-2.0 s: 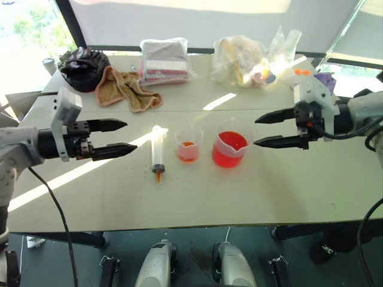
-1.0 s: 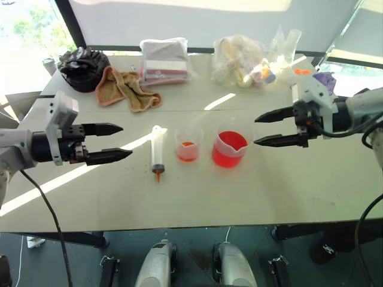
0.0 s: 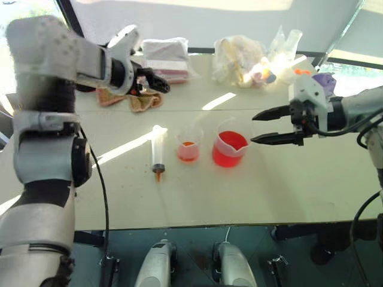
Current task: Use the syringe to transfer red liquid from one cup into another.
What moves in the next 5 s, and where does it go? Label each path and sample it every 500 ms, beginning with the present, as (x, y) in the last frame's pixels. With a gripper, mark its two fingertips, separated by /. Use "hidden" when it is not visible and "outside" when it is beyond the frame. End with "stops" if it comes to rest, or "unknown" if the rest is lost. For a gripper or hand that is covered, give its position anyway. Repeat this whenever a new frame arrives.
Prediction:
clear syringe with orange tip: (157, 152) (157, 152) (157, 152) (157, 152) (157, 152) (173, 136) (212, 97) (251, 58) (259, 69) (255, 90) (252, 112)
left gripper: (157, 80)/(169, 90) (146, 109)/(169, 113) (143, 130)/(169, 131) (144, 137)/(169, 137) (147, 140)/(167, 139) (168, 124)/(180, 124) (211, 84)/(223, 87) (255, 43)/(265, 49) (264, 54)/(274, 62) (260, 75)/(269, 84) (256, 97)/(265, 107)
right gripper: (251, 119)/(250, 140) (250, 120)/(249, 142) (250, 120)/(248, 142) (248, 122)/(247, 143) (248, 123)/(247, 144) (251, 118)/(248, 139) (259, 107)/(252, 127) (266, 96)/(256, 115) (267, 93)/(257, 109) (263, 88)/(256, 98) (260, 83)/(255, 88)

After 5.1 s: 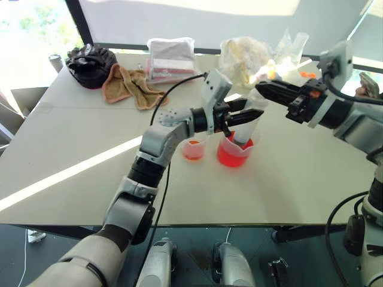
clear syringe with orange tip: (251, 116) (250, 116) (251, 115) (251, 117) (246, 119) (241, 101) (233, 70) (205, 63) (200, 88) (197, 103) (196, 106)
left gripper: (256, 101)/(264, 111) (254, 101)/(263, 111) (255, 102)/(263, 113) (254, 106)/(262, 117) (247, 111)/(255, 121) (242, 91)/(251, 99) (233, 62)/(244, 67) (205, 55)/(216, 61) (200, 80)/(210, 87) (197, 95)/(206, 103) (196, 97)/(205, 105)
right gripper: (259, 83)/(255, 86) (258, 83)/(254, 85) (260, 80)/(256, 83) (263, 77)/(257, 82) (269, 70)/(259, 80) (278, 66)/(266, 76) (279, 63)/(268, 71) (261, 66)/(250, 75) (235, 63)/(222, 71) (217, 60)/(203, 68) (210, 67)/(199, 74)

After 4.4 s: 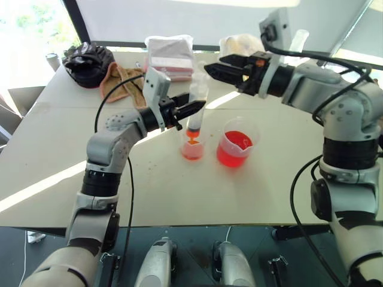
clear syringe with orange tip: (197, 102) (196, 105) (196, 109) (194, 111) (192, 113) (188, 104) (187, 93) (170, 83) (152, 118) (154, 139) (157, 144)
left gripper: (197, 94)/(206, 102) (196, 96)/(205, 104) (196, 98)/(204, 106) (194, 99)/(203, 108) (192, 99)/(201, 108) (187, 90)/(196, 98) (185, 80)/(196, 87) (163, 66)/(174, 68) (145, 101)/(157, 105) (147, 118)/(160, 123) (148, 115)/(160, 121)
right gripper: (218, 59)/(203, 67) (212, 66)/(200, 72) (205, 73)/(197, 78) (200, 79)/(194, 83) (198, 81)/(192, 85) (204, 81)/(192, 91) (236, 78)/(222, 88) (241, 89)/(228, 102) (237, 111)/(229, 131) (234, 123)/(231, 148) (235, 123)/(231, 147)

